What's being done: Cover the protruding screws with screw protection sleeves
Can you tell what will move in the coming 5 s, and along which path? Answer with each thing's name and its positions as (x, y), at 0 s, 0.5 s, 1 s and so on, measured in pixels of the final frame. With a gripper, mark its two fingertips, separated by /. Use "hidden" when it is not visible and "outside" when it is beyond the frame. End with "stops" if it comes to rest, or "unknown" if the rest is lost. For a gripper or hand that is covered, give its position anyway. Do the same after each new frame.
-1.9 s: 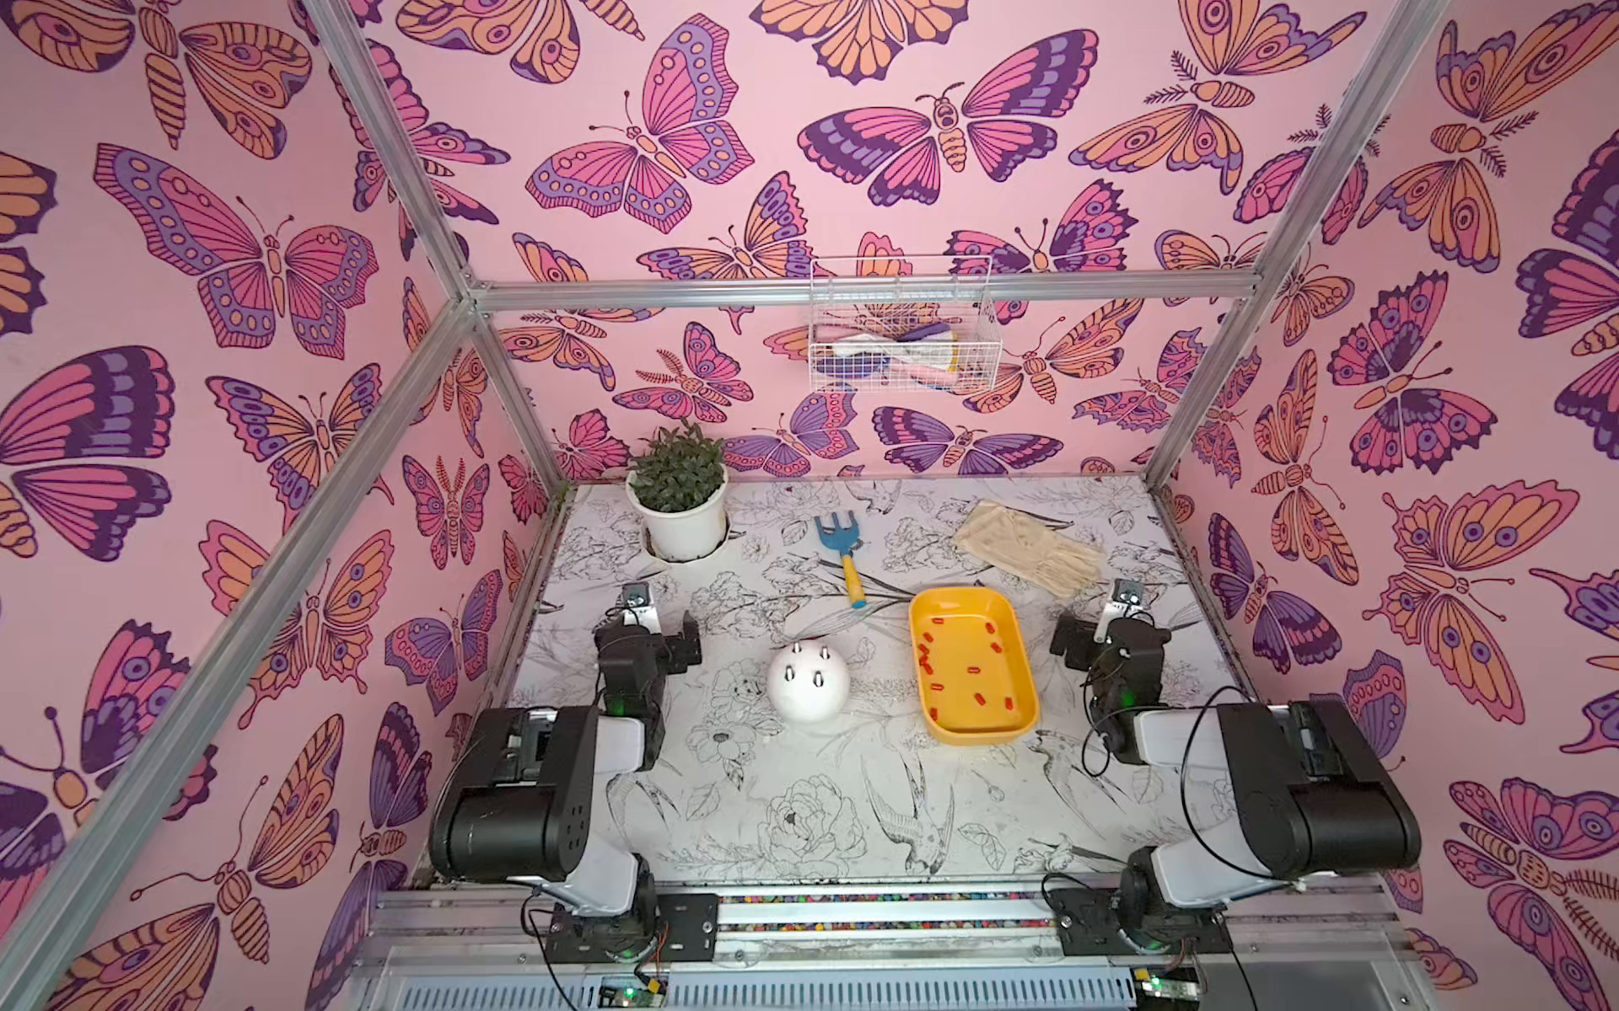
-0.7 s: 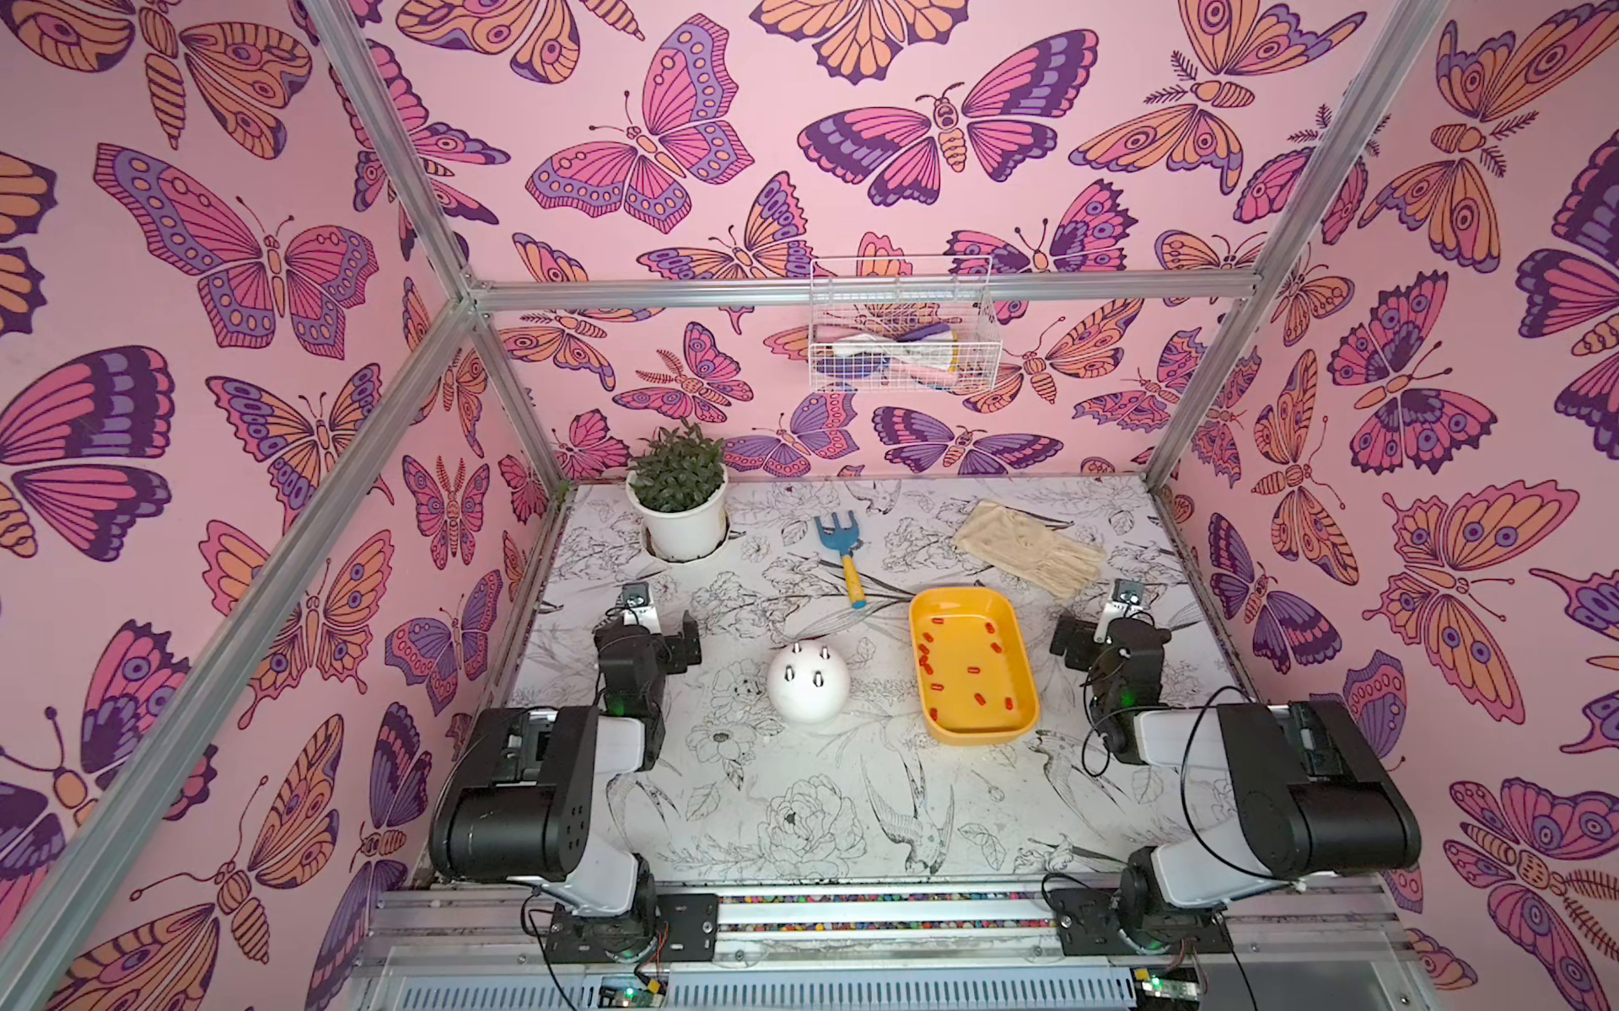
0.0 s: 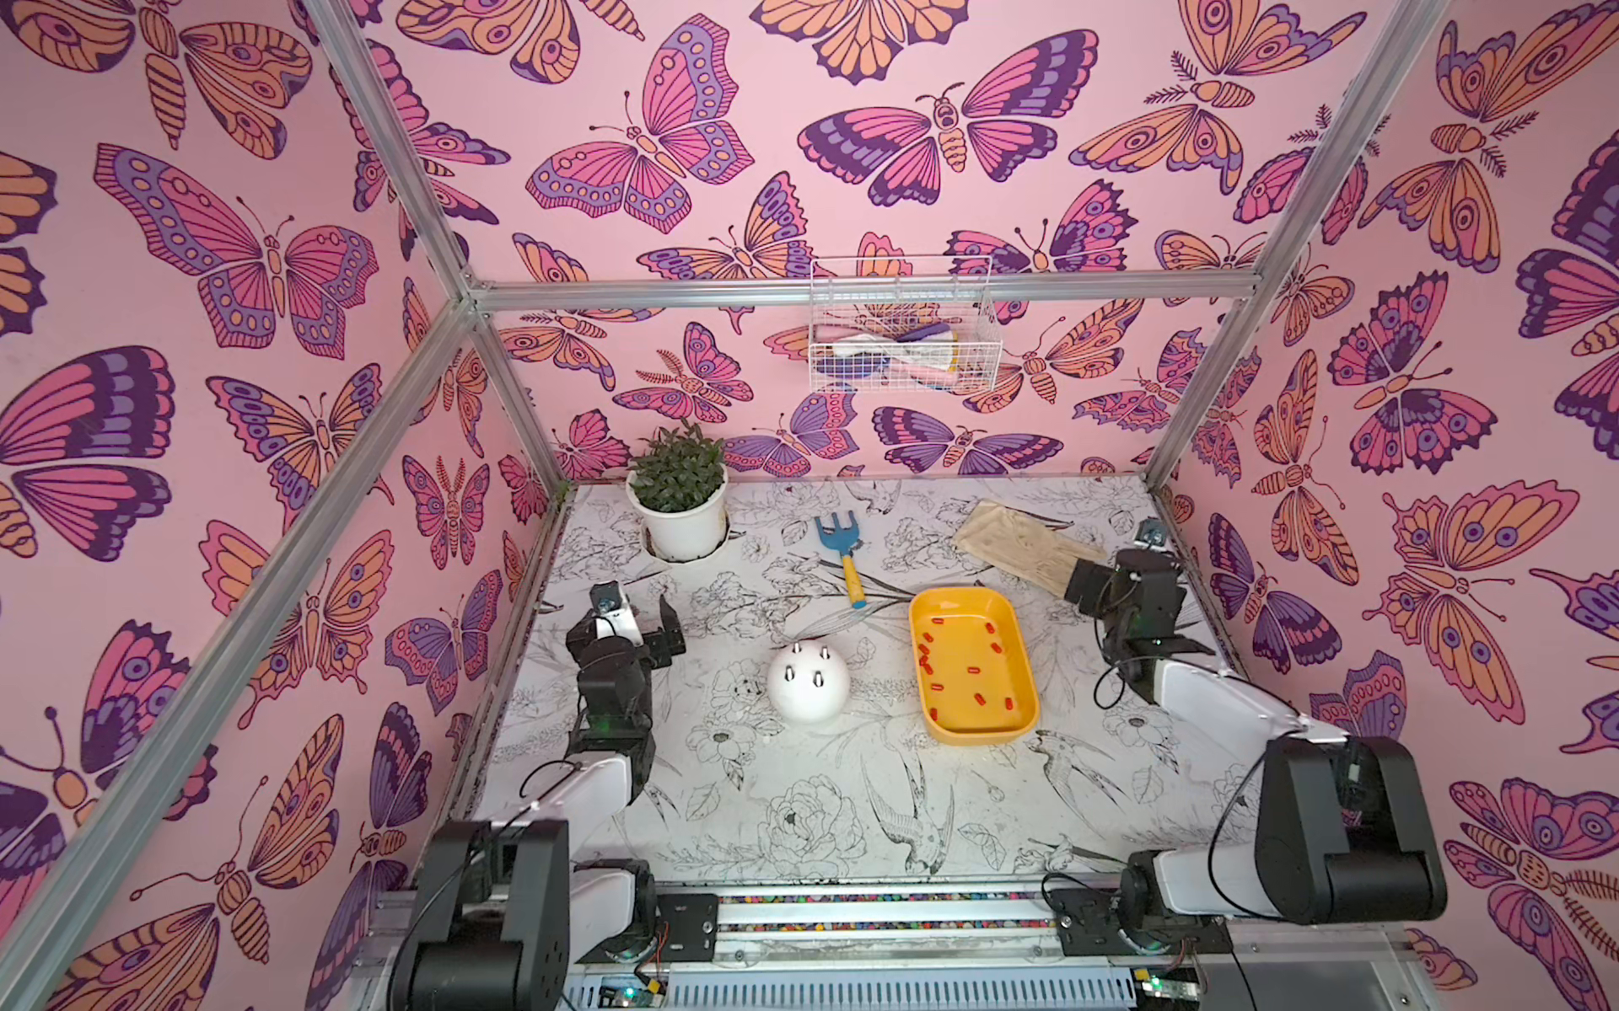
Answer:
robot's left gripper: (595, 604)/(660, 593) (587, 619)/(638, 583) (639, 595)/(697, 567) (669, 557)/(738, 547) (699, 571)/(767, 572) stops
robot's right gripper: (1087, 568)/(1152, 586) (1099, 592)/(1167, 615) (1071, 600)/(1139, 619) (1030, 603)/(1068, 607) (983, 619)/(1004, 620) (952, 618)/(964, 619) (936, 636)/(948, 636) (932, 639)/(944, 639) (928, 642)/(938, 642) stops

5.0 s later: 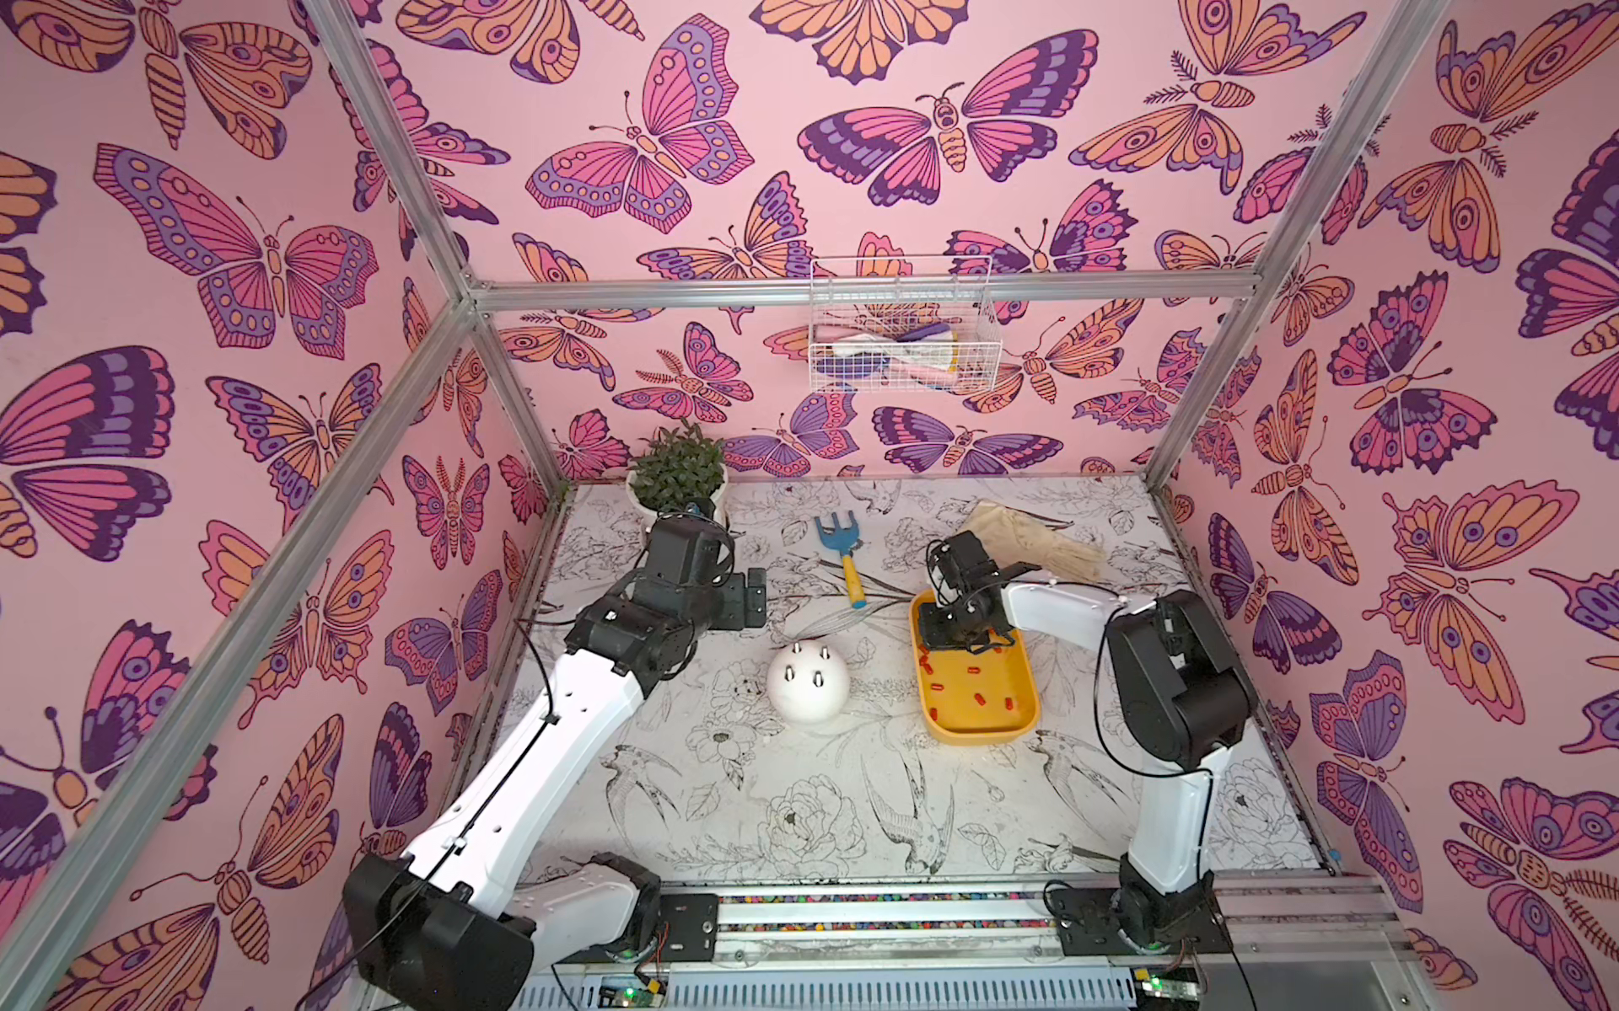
robot's left gripper: (692, 578)/(761, 580) (691, 578)/(760, 580) (691, 579)/(760, 579) (746, 579)/(813, 581) (838, 576)/(900, 581) (882, 568)/(941, 569) (915, 581)/(973, 585) (925, 584)/(983, 589) stops
robot's right gripper: (924, 641)/(931, 641) (927, 641)/(928, 641) (931, 642)/(931, 642) (946, 636)/(946, 636) (968, 623)/(968, 623) (968, 629)/(968, 629) (970, 626)/(971, 626) stops

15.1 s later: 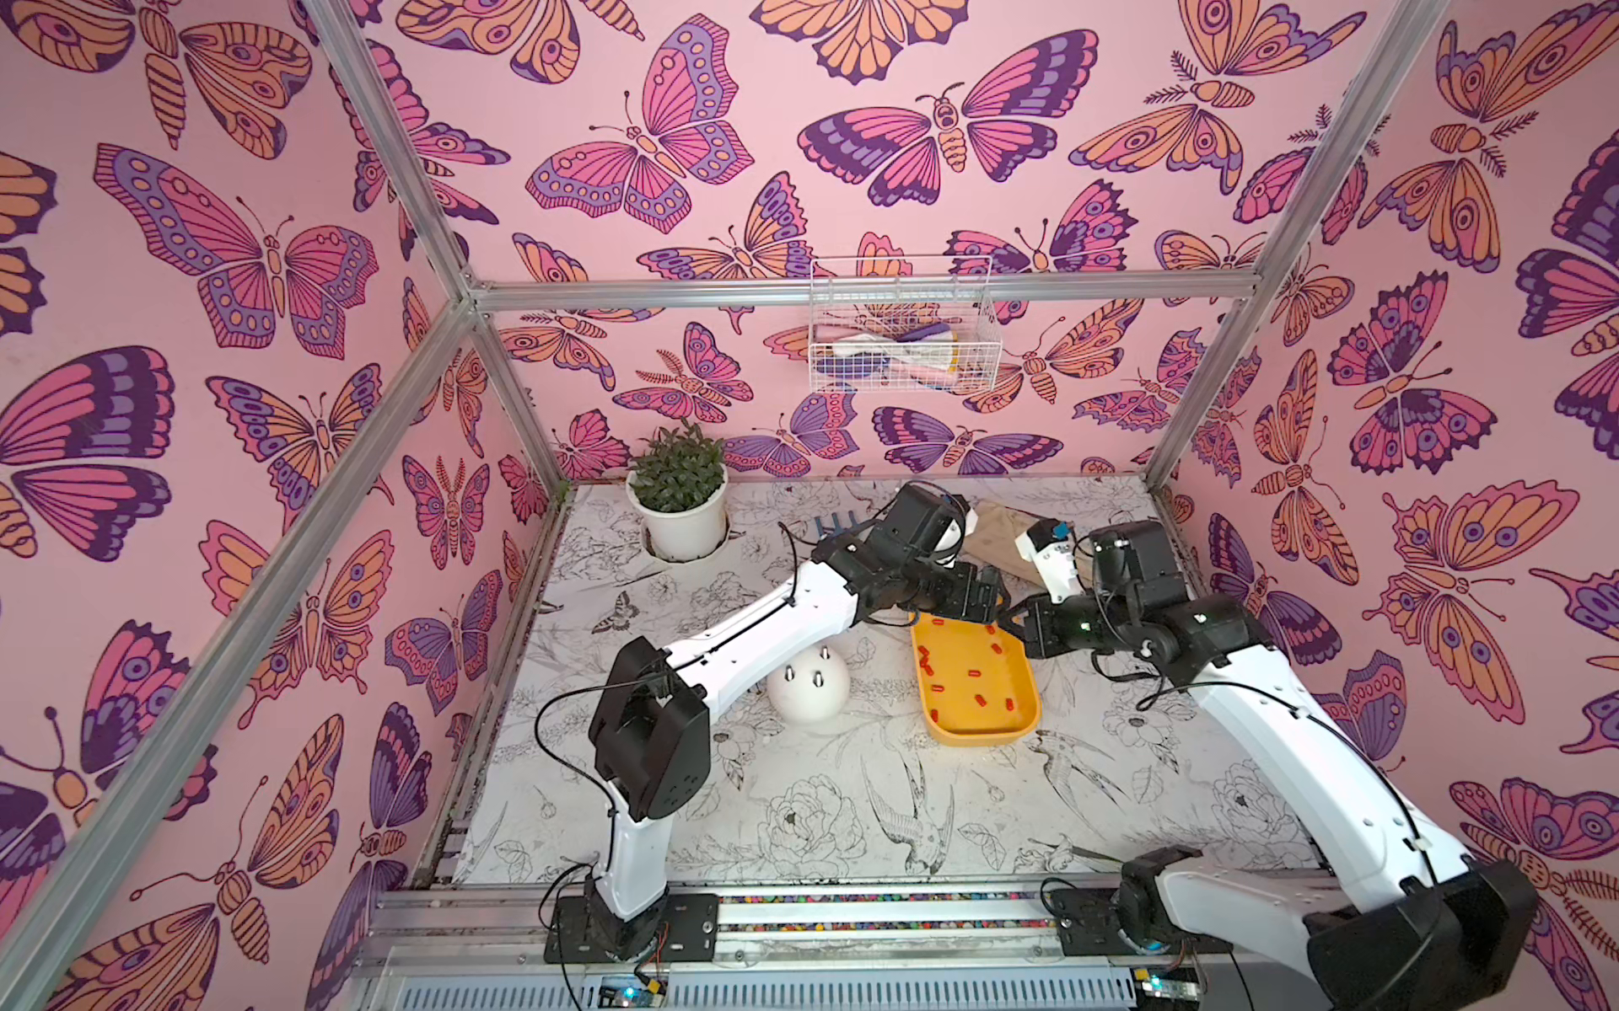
red screw protection sleeve: (994, 622) (994, 622) (994, 622) (994, 622) (994, 623) (994, 624) (994, 624) (994, 624) (993, 624) (981, 624) (944, 637)
robot's left gripper: (957, 592)/(1010, 601) (956, 595)/(1007, 604) (955, 597)/(1007, 606) (954, 597)/(1005, 605) (950, 598)/(1002, 607) (950, 598)/(1001, 606) (951, 598)/(1002, 607) (952, 599)/(1002, 607) (951, 600)/(1001, 608) (889, 555)/(941, 556) (776, 543)/(835, 543)
robot's right gripper: (999, 621)/(1000, 620) (1000, 622)/(1001, 622) (1000, 623)/(1001, 623) (1000, 623)/(1001, 623) (1001, 622)/(1001, 622) (1001, 622)/(1001, 622) (1001, 622)/(1001, 621) (1001, 622)/(1001, 621) (1001, 622)/(1001, 621) (993, 619)/(994, 619) (951, 632)/(952, 632)

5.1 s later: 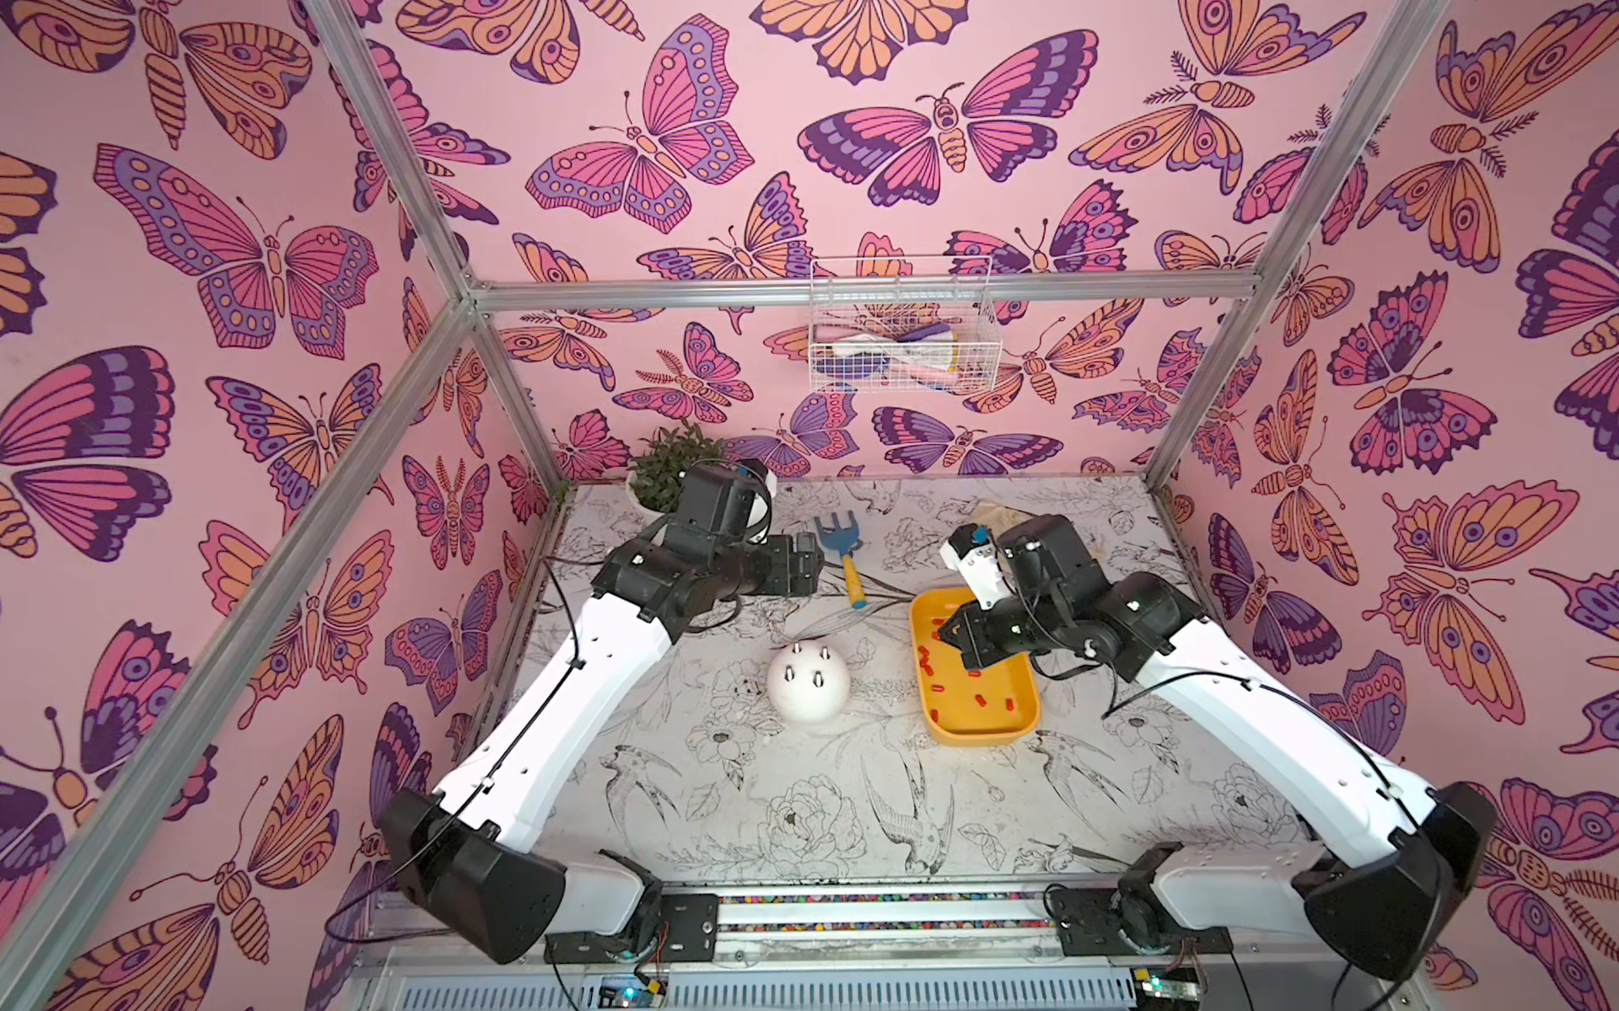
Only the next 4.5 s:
red screw protection sleeve: (936, 639) (893, 650) (857, 666) (841, 673) (831, 677) stops
robot's left gripper: (763, 555)/(823, 557) (726, 583)/(789, 586) (706, 597)/(772, 600) (687, 591)/(756, 591) stops
robot's right gripper: (940, 634)/(941, 634) (896, 645)/(897, 644) (849, 651)/(850, 651) (832, 663)/(832, 663) stops

